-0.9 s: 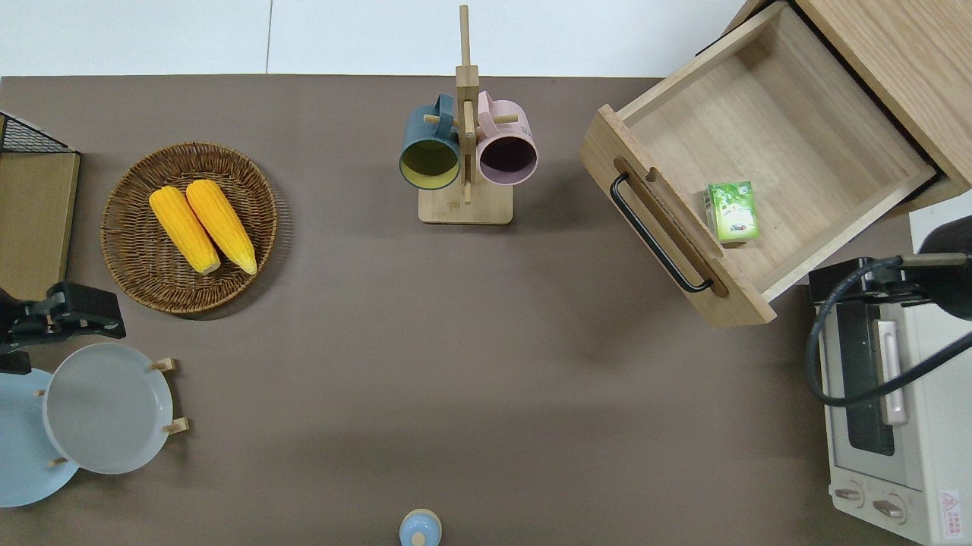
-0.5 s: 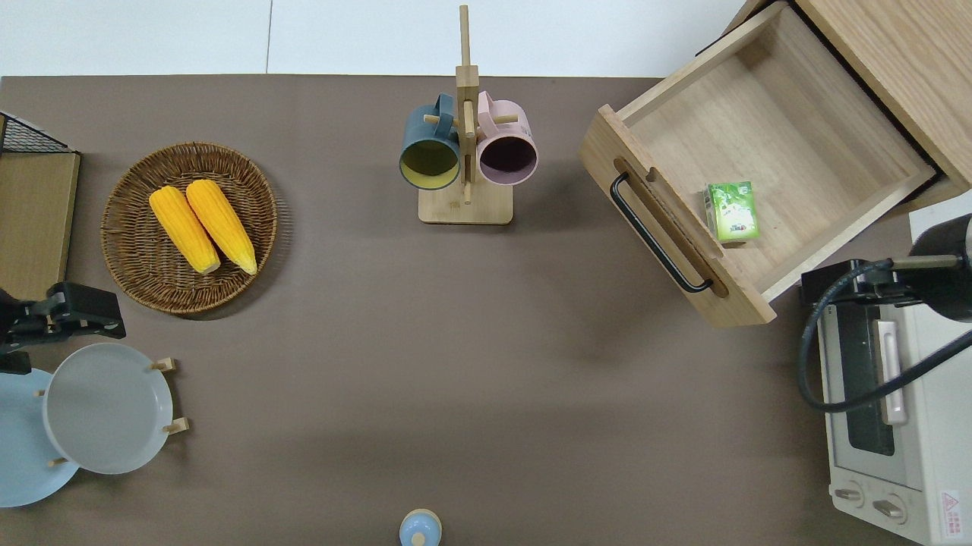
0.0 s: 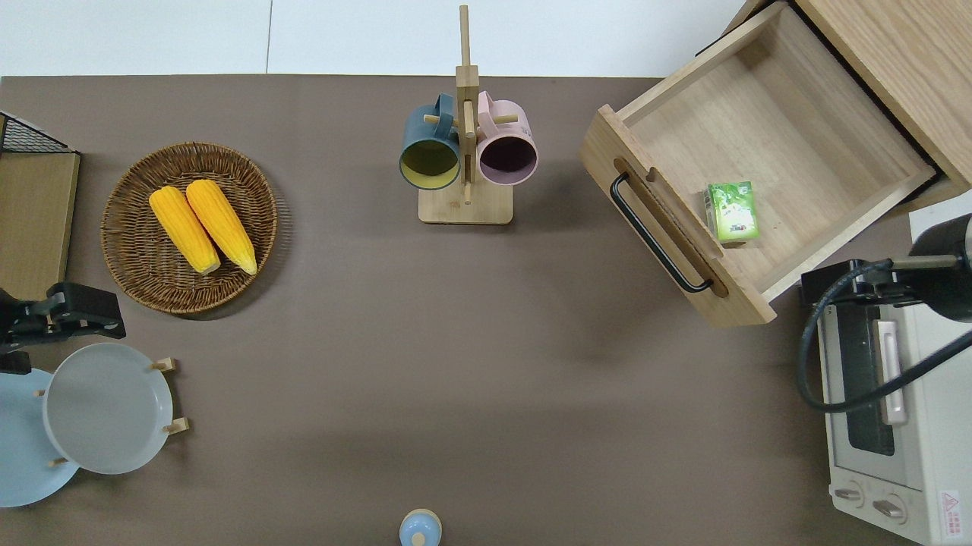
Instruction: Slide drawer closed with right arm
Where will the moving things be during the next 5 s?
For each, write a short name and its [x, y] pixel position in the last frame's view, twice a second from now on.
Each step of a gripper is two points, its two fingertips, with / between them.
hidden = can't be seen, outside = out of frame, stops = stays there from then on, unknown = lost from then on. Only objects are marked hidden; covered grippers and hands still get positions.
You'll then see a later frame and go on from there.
wooden drawer with black handle: [756, 165] [756, 165] [756, 165] [756, 165] [756, 165] [756, 165] [756, 165] [756, 165] [760, 162] [773, 153] [801, 134]
right gripper: [805, 278]/[808, 300] [812, 286]/[816, 310] [708, 304]/[717, 336] [613, 309]/[629, 347] [560, 300]/[580, 337] [564, 284]/[581, 316] [600, 267]/[613, 291] [649, 244]/[659, 261] [679, 228]/[689, 243] [695, 219]/[705, 234] [724, 201]/[734, 216]

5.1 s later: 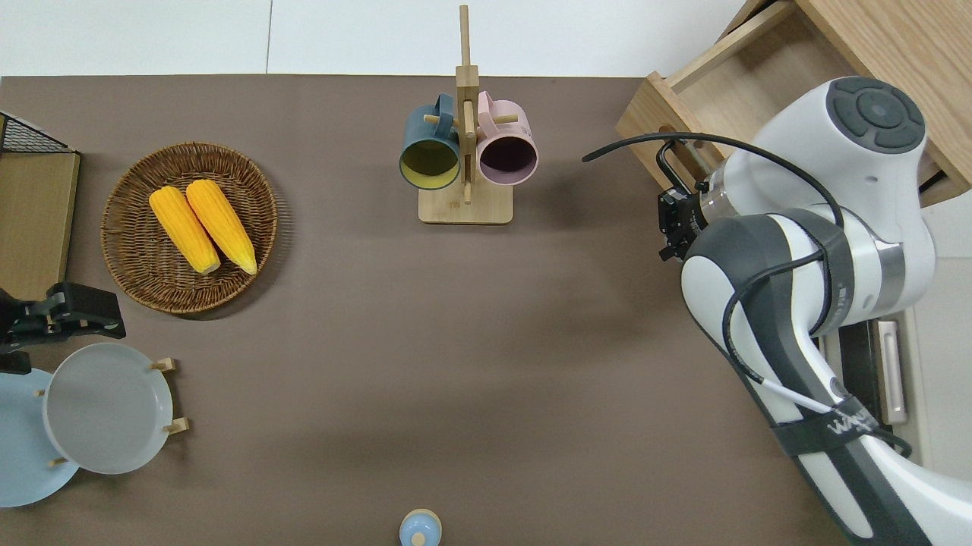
wooden drawer with black handle: [805, 132] [831, 113] [858, 94] [879, 79] [897, 66] [911, 56] stops
right gripper: [727, 199]/[738, 214] [757, 181]/[768, 196] [788, 165]/[799, 181] [815, 155]/[826, 170] [846, 148]/[857, 163] [871, 141]/[882, 156] [878, 139]/[889, 154] [867, 141]/[877, 157] [851, 158]/[861, 176] [841, 185]/[850, 206] [832, 212]/[838, 237]

